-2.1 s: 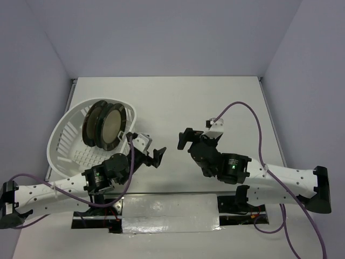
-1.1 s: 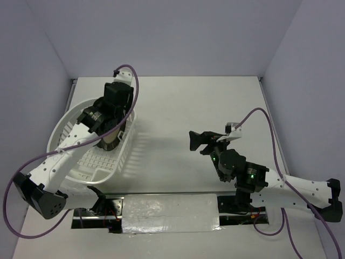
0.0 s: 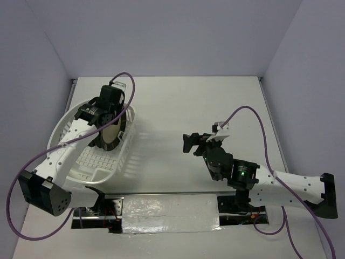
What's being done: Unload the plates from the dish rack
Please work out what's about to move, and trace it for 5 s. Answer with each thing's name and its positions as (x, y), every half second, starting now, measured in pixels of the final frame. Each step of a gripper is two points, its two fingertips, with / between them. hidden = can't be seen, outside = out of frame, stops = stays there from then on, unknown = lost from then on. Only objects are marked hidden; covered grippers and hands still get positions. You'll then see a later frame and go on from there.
beige plate with dark striped rim: (113, 127) (114, 127) (115, 127) (114, 124) (113, 118) (119, 110) (141, 108) (183, 126) (184, 138) stops
robot's left gripper: (104, 115)/(113, 117) (105, 117)/(110, 119) (108, 117)/(110, 118) (106, 111)/(108, 112) (104, 104)/(106, 105) (105, 99)/(108, 99) (130, 100)/(132, 100) (174, 122)/(175, 122) (173, 131)/(174, 131) (172, 131)/(174, 131) (169, 129)/(173, 130)
robot's right gripper: (185, 134)/(204, 133) (183, 134)/(202, 133) (180, 135)/(200, 133) (178, 136)/(198, 134) (177, 137)/(197, 134) (176, 137)/(196, 134) (183, 133)/(203, 132) (204, 129)/(221, 132) stops

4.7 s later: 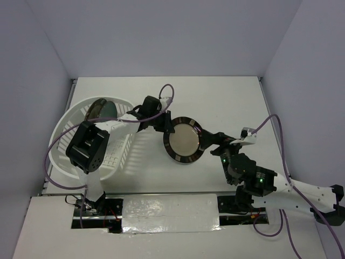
beige plate with dark striped rim: (184, 140) (182, 138) (177, 137) stops
robot's left gripper: (172, 131)/(174, 131) (167, 128)/(172, 129) (160, 126)/(167, 127) (152, 129)/(159, 131) (156, 109)/(163, 112) (111, 103)/(120, 104) (94, 109)/(103, 111) (94, 111)/(102, 113) (96, 113)/(103, 115) stops

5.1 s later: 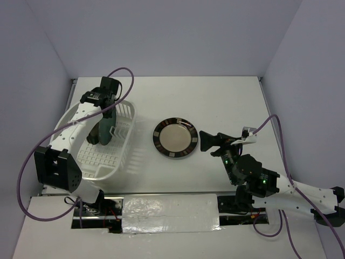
teal floral plate: (107, 122) (105, 116) (107, 114) (110, 105) (121, 99) (151, 112) (162, 122) (167, 129) (170, 128) (202, 114) (225, 117)
robot's left gripper: (98, 114)/(100, 115) (95, 107)/(97, 107) (98, 107)/(100, 107) (102, 95)/(104, 96) (103, 90)/(106, 90) (132, 99)/(134, 100) (145, 114)/(146, 115) (146, 118)/(147, 119) (151, 117)/(152, 119) (138, 108)/(152, 113) (154, 132)/(170, 139)
robot's right gripper: (201, 131)/(218, 132) (201, 131)/(218, 132) (200, 131)/(217, 133) (200, 131)/(217, 133) (180, 138)/(198, 132) (182, 144)/(196, 132) (179, 144)/(192, 132) (180, 141)/(191, 130) (185, 128)/(186, 127) (209, 115)/(210, 115) (243, 119)/(243, 120)

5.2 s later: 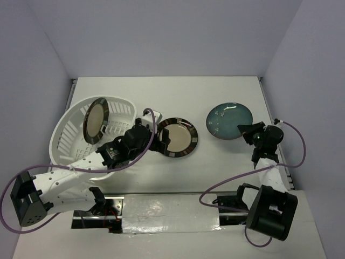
teal floral plate: (229, 121) (230, 129) (232, 134) (233, 135) stops
robot's left gripper: (153, 132)/(170, 140) (149, 134)/(166, 141) (146, 133)/(163, 140) (143, 131)/(161, 138) (142, 131)/(160, 138) (147, 132)/(164, 139) (124, 84)/(138, 86) (101, 102)/(113, 103) (87, 109)/(102, 109) (84, 110)/(98, 110) (88, 111)/(100, 112)
robot's right gripper: (239, 125)/(240, 126) (240, 134)/(240, 135) (240, 138)/(241, 140) (243, 135)/(247, 144) (245, 141)/(248, 151) (251, 135)/(255, 145) (227, 120)/(237, 126) (193, 136)/(205, 134) (194, 133)/(207, 131) stops

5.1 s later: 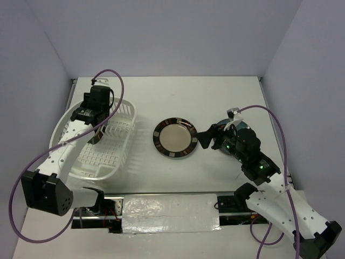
beige plate with dark striped rim: (96, 121) (100, 121) (101, 122) (102, 121) (100, 114) (102, 109) (109, 101) (125, 91) (166, 115) (175, 126) (176, 128)
robot's left gripper: (89, 111)/(100, 112) (92, 114)/(102, 115) (93, 116)/(95, 116) (92, 115)/(94, 115) (90, 108)/(92, 109) (91, 101)/(94, 101) (92, 93)/(94, 93) (111, 89)/(113, 89) (157, 109)/(159, 110) (165, 119)/(166, 119) (165, 121)/(167, 121)
robot's right gripper: (196, 134)/(209, 131) (197, 133)/(210, 130) (198, 133)/(210, 130) (198, 133)/(211, 130) (198, 133)/(210, 131) (198, 133)/(210, 131) (198, 133)/(210, 131) (198, 133)/(211, 130) (204, 130)/(217, 128) (207, 130)/(220, 128) (207, 130)/(220, 128)

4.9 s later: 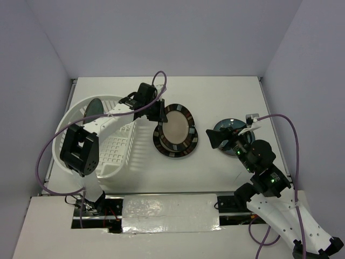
beige plate with dark striped rim: (176, 127) (175, 130) (173, 131) stops
robot's left gripper: (165, 121)/(167, 121) (159, 123)/(165, 124) (156, 124)/(165, 125) (149, 127)/(160, 130) (150, 127)/(160, 130) (150, 118)/(163, 121) (106, 75)/(112, 75) (71, 101)/(82, 100) (79, 106)/(90, 106) (83, 115)/(89, 115) (83, 114)/(84, 114)

